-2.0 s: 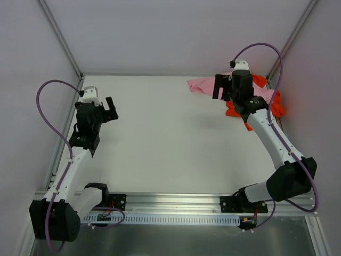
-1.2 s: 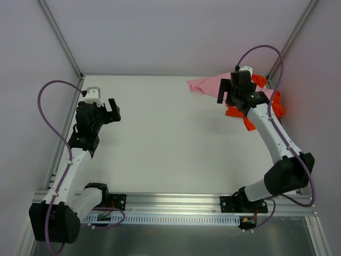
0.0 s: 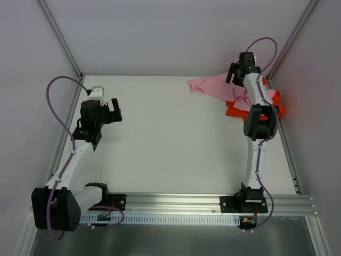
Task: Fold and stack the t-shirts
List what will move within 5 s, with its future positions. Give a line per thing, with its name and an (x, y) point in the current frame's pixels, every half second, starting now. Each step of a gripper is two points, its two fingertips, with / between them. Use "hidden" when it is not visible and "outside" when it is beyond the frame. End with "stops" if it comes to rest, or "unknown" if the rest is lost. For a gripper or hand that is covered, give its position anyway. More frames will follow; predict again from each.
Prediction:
pink t-shirt: (231, 90) (231, 90) (231, 89) (189, 103) (153, 135) (148, 147) (151, 150) stops
robot's left gripper: (100, 111)/(119, 110) (101, 114)/(120, 112) (108, 109)/(126, 107) (109, 94)/(127, 93) (96, 90)/(117, 88) (102, 106)/(120, 101) (95, 123)/(112, 112) (88, 132)/(105, 121) (87, 137)/(105, 125) (86, 138)/(103, 126) (84, 141)/(101, 127)
robot's right gripper: (231, 83)/(246, 87) (235, 91)/(240, 92) (238, 79)/(238, 79) (184, 60)/(184, 60) (185, 109)/(185, 109) (205, 149)/(206, 148) (197, 140)/(216, 137) (188, 114)/(203, 113) (178, 108)/(190, 107) (182, 113)/(191, 112) (186, 113)/(186, 113)

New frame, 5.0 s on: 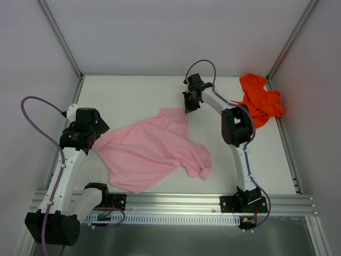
pink t-shirt: (151, 150) (156, 149) (160, 148) (160, 148) (160, 148) (161, 148) (160, 124) (163, 81) (175, 75) (159, 90) (162, 81)
robot's left gripper: (84, 141)/(101, 127) (93, 148)/(108, 135) (101, 142)/(112, 134) (103, 139)/(113, 131) (105, 139)/(112, 134) (108, 140)/(109, 139) (102, 103)/(103, 103) (84, 49)/(85, 48) (78, 44)/(79, 44) (84, 43)/(85, 43) (110, 23)/(110, 23)
robot's right gripper: (186, 113)/(186, 113) (197, 108)/(197, 108) (197, 108)/(197, 108) (197, 107)/(197, 107) (197, 107)/(197, 107) (198, 107)/(198, 107) (198, 87)/(198, 87) (235, 23)/(235, 23) (247, 17)/(247, 17) (235, 28)/(235, 28) (208, 28)/(208, 28)

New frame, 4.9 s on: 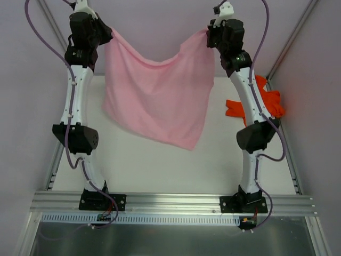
pink t-shirt: (160, 92) (170, 28) (167, 93) (161, 130) (156, 146) stops
robot's left gripper: (109, 28)/(110, 28) (91, 14)/(91, 14) (114, 114)/(114, 114) (101, 139)/(118, 133) (85, 128)/(103, 115) (79, 127)/(91, 115) (83, 126)/(94, 117) (86, 125)/(94, 118) (88, 128)/(95, 123) (93, 125)/(94, 125) (95, 125)/(95, 125)
robot's right gripper: (209, 31)/(209, 31) (234, 12)/(234, 12) (208, 137)/(208, 137) (206, 157)/(213, 156) (199, 124)/(217, 120) (179, 100)/(195, 97) (176, 96)/(191, 93) (177, 93)/(192, 91) (177, 95)/(191, 94) (175, 98)/(189, 98) (172, 105)/(183, 103)

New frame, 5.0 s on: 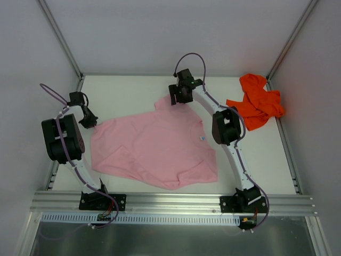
pink t-shirt: (156, 146) (157, 146) (160, 149) (160, 151) (160, 151) (160, 151) (162, 148) (169, 122) (165, 74) (167, 97) (176, 120)
robot's left gripper: (95, 125)/(95, 125) (96, 125)/(97, 124) (99, 124)/(99, 124) (100, 126)/(100, 125) (101, 125)/(101, 125) (100, 125)/(100, 125) (100, 124)/(101, 124) (119, 89)/(120, 89) (80, 41)/(80, 41) (66, 57)/(67, 57) (49, 88)/(50, 88)
robot's right gripper: (173, 105)/(183, 103) (181, 105)/(181, 105) (192, 118)/(192, 118) (185, 107)/(196, 105) (188, 108)/(197, 107) (188, 107)/(192, 107) (191, 108)/(191, 108) (199, 61)/(199, 61) (246, 29)/(246, 29) (268, 37)/(268, 37) (297, 51)/(297, 51)

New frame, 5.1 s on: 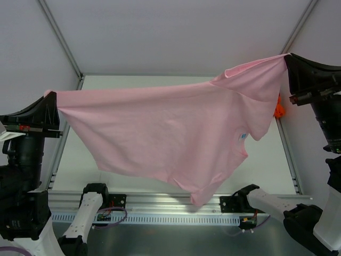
pink t-shirt: (178, 127) (178, 122) (171, 119) (165, 125) (169, 126) (169, 117) (168, 119) (177, 135) (170, 155) (164, 138) (162, 126)
robot's left gripper: (52, 90)/(53, 90) (64, 102)/(65, 102) (56, 99)/(57, 99) (66, 91)/(67, 91) (85, 105)/(86, 105) (81, 89)/(82, 89) (76, 93)/(77, 92) (49, 128)/(50, 128) (100, 106)/(101, 106) (113, 90)/(114, 90) (118, 76)/(118, 76)
robot's right gripper: (290, 53)/(290, 53) (288, 59)/(288, 59) (283, 62)/(283, 62) (266, 68)/(266, 68) (245, 68)/(245, 68) (250, 56)/(250, 56) (250, 71)/(250, 71) (318, 103)/(318, 103) (226, 95)/(226, 95) (200, 74)/(200, 74) (199, 69)/(199, 69)

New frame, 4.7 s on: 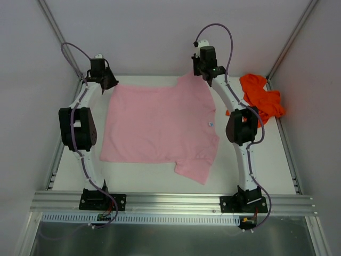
pink t-shirt: (163, 126) (162, 125) (161, 123) (161, 129) (161, 127) (161, 117) (161, 117) (160, 127) (159, 132) stops
robot's left gripper: (116, 83)/(116, 83) (117, 74)/(117, 74) (116, 82)/(117, 82) (114, 89)/(115, 89) (112, 92)/(112, 92) (107, 74)/(107, 74) (108, 75)/(108, 75) (108, 89)/(108, 89) (109, 102)/(109, 102) (100, 105)/(114, 98) (96, 114)/(109, 104)
robot's right gripper: (197, 68)/(197, 68) (202, 68)/(202, 68) (205, 72)/(205, 72) (208, 90)/(208, 90) (207, 89)/(207, 89) (205, 61)/(205, 61) (202, 61)/(202, 61) (203, 84)/(203, 84) (204, 104)/(204, 104) (195, 108)/(209, 107) (187, 104)/(201, 103)

